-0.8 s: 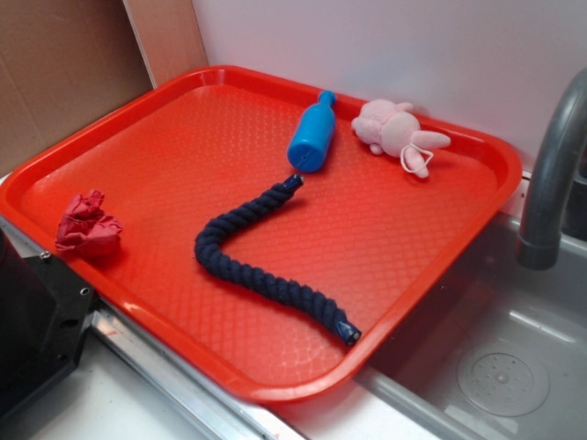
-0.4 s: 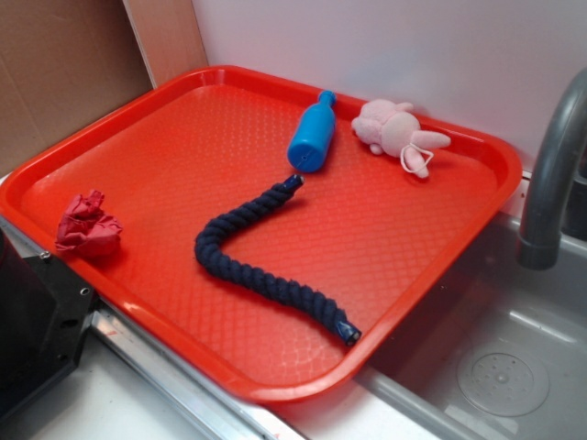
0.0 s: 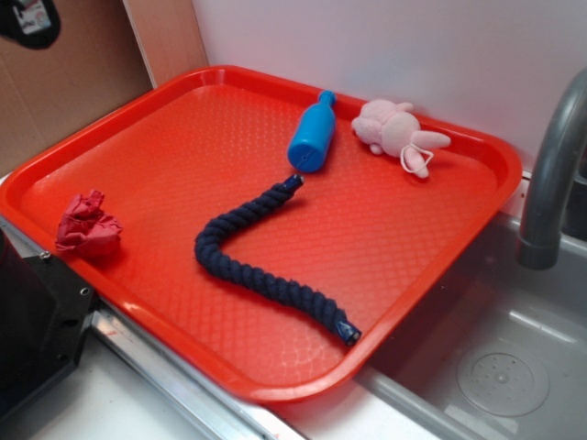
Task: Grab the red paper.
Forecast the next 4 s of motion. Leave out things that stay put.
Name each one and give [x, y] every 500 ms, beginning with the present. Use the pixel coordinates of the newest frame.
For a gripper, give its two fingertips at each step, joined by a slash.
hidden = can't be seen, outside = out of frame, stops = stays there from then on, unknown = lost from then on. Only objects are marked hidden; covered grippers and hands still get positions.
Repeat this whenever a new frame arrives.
crumpled red paper: [88, 227] [88, 227] [88, 227] [88, 227] [88, 227] [91, 231] [94, 236] [85, 152] [31, 20]
robot's right gripper: [2, 19]/[47, 34] [3, 19]/[48, 34] [10, 110]/[56, 134] [68, 172]/[110, 198] [69, 206]/[110, 234] [91, 226]/[128, 254] [100, 229]/[129, 251] [99, 148]/[121, 163] [23, 9]/[41, 16]

